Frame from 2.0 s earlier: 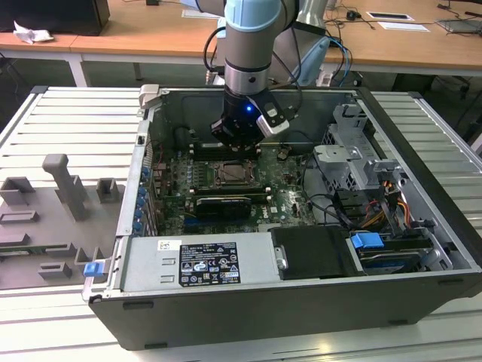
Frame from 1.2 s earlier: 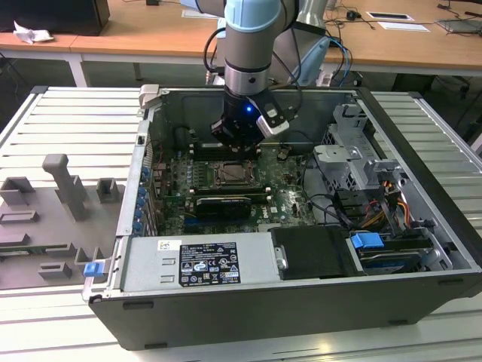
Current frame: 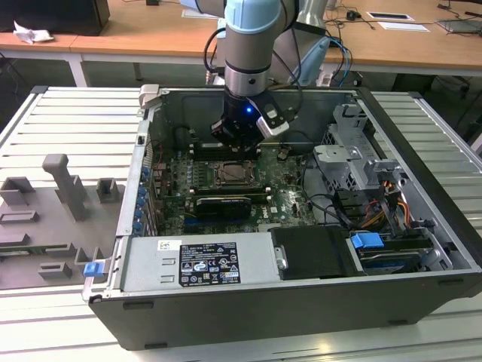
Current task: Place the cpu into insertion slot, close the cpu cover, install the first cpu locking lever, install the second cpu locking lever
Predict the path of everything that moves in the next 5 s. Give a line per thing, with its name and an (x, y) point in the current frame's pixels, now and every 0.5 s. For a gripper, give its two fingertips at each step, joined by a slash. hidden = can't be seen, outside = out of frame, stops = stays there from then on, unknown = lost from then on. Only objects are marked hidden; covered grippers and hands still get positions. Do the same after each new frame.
gripper: (240, 160)/(239, 160) (240, 158)/(240, 158) (240, 156)/(240, 156) (241, 158)/(240, 158) (241, 158)/(240, 158) (241, 159)/(240, 159) (241, 162)/(241, 162) (241, 160)/(241, 160) (242, 151)/(242, 151) (243, 150)/(243, 150) (244, 157)/(243, 157)

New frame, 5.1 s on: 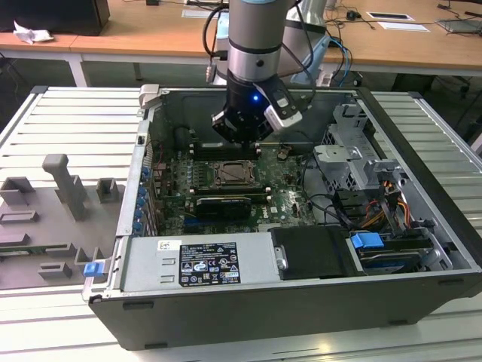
metal cpu locking lever: (231, 175) (231, 175) (231, 175) (231, 175) (231, 175) (231, 175) (231, 177) (231, 180) (230, 182) stops
gripper: (244, 158)/(243, 158) (244, 163)/(244, 163) (244, 169)/(243, 169) (242, 174)/(242, 174) (238, 177)/(238, 177) (230, 180)/(230, 180) (228, 183)/(227, 183) (226, 187)/(225, 187) (220, 185)/(219, 185) (218, 186)/(217, 186) (216, 187)/(216, 187)

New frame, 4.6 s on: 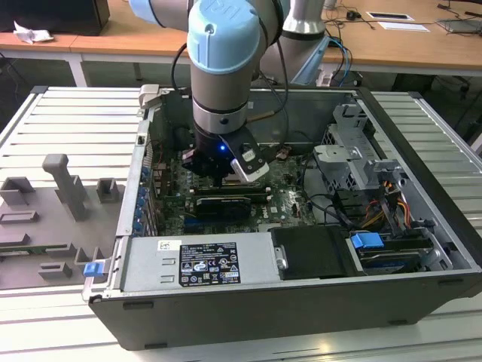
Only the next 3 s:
gripper: (217, 186)/(217, 186) (216, 188)/(215, 188) (216, 187)/(215, 187) (215, 187)/(214, 188) (214, 186)/(214, 186) (214, 181)/(214, 181) (214, 176)/(214, 176)

